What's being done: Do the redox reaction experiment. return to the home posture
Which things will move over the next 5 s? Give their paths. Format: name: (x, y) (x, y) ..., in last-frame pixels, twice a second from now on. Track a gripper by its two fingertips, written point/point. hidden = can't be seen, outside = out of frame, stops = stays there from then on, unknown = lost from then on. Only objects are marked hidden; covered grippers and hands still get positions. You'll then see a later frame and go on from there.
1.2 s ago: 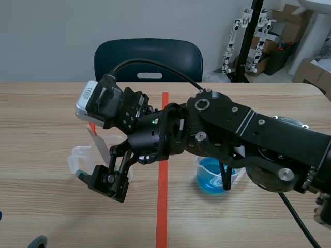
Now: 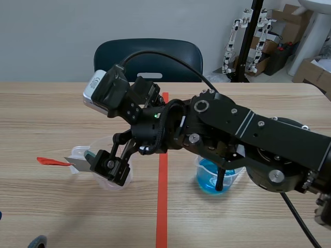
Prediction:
robot's left gripper: (1, 219)/(37, 240) outside outside outside outside/(4, 171) outside outside outside outside outside outside/(2, 184)
robot's right gripper: (92, 146)/(119, 104) (72, 109)/(110, 66) (129, 27)/outside (218, 43)/(266, 8) (280, 62)/outside (296, 108)/outside (292, 100)/outside (282, 115)/outside (277, 145)/outside stops

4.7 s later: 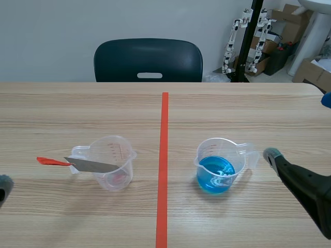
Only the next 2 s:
robot's left gripper: outside outside/(1, 184) stops

